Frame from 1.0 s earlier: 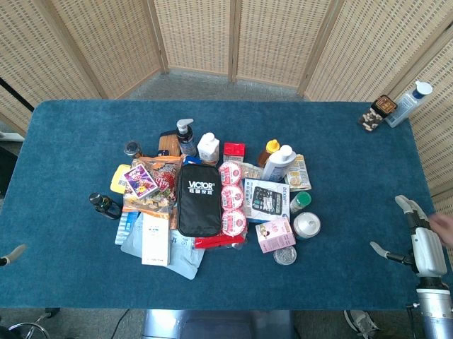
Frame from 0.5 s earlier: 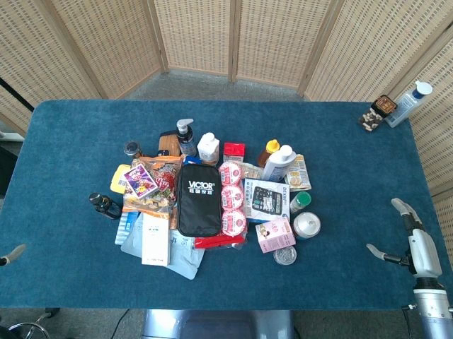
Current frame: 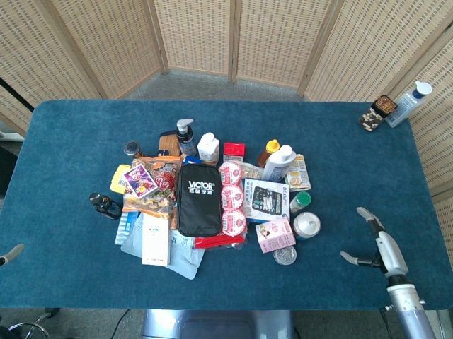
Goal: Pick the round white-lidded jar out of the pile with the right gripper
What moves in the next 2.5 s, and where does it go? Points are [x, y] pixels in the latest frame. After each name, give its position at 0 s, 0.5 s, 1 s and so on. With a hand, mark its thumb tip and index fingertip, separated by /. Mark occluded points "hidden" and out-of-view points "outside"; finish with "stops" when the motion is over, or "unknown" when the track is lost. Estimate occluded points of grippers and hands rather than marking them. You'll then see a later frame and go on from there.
round white-lidded jar: [306, 226] [306, 226] [306, 226] [306, 226] [309, 227] [337, 208]
right robot hand: [340, 253]/[357, 208] [324, 246]/[341, 204] [307, 245]/[325, 203] [299, 241]/[319, 201] [301, 237]/[314, 213] [329, 219]/[345, 192]

